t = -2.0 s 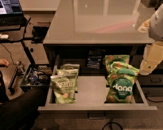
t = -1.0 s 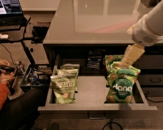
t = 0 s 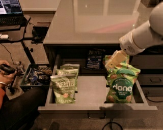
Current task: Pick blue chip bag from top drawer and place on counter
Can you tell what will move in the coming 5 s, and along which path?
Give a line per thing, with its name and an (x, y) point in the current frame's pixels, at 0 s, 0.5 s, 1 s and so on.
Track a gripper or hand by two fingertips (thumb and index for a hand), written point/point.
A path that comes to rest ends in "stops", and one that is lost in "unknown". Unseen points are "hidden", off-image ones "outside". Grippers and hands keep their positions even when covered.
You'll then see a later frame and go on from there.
robot gripper: (106, 68)/(120, 40) (98, 65)/(115, 45) (92, 58)/(113, 45) (91, 59)/(113, 45) (90, 62)/(110, 48) (88, 65)/(108, 50) (87, 66)/(106, 50) (86, 67)/(105, 51) (85, 67)/(104, 53) stops
hand on the right: (1, 71)/(16, 71) (2, 70)/(16, 72) outside (0, 75)/(3, 71) (0, 76)/(6, 71) (1, 77)/(8, 71) (2, 77)/(10, 72) (1, 78)/(12, 74) (3, 78)/(13, 75) (4, 77)/(16, 74) (5, 77)/(17, 74)

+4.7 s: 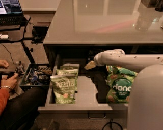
robot gripper: (85, 68)/(103, 53) (86, 67)/(104, 53) (86, 67)/(104, 53) (86, 68)/(103, 53) (87, 67)/(101, 55) (89, 65)/(98, 57) (90, 63)/(95, 59) (90, 63)/(95, 59) (90, 64)/(95, 60) (91, 64)/(96, 60) (91, 64)/(97, 59)
hand on the right: (4, 77)/(17, 74) (5, 78)/(18, 74) (5, 79)/(17, 75) (4, 79)/(17, 77) (4, 80)/(17, 77) (3, 79)/(17, 77) (3, 75)/(15, 74) (0, 75)/(9, 72) outside outside outside

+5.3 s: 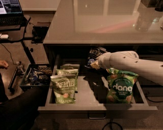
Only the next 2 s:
blue Kettle chip bag: (96, 58) (101, 63) (108, 67) (112, 62) (109, 56)
green Dang chip bag: (121, 88) (122, 89) (124, 91) (123, 90) (123, 89)
robot gripper: (91, 65)/(97, 59) (95, 70)/(101, 63) (103, 75)/(109, 68) (105, 71)/(112, 63) (103, 66)/(110, 57)

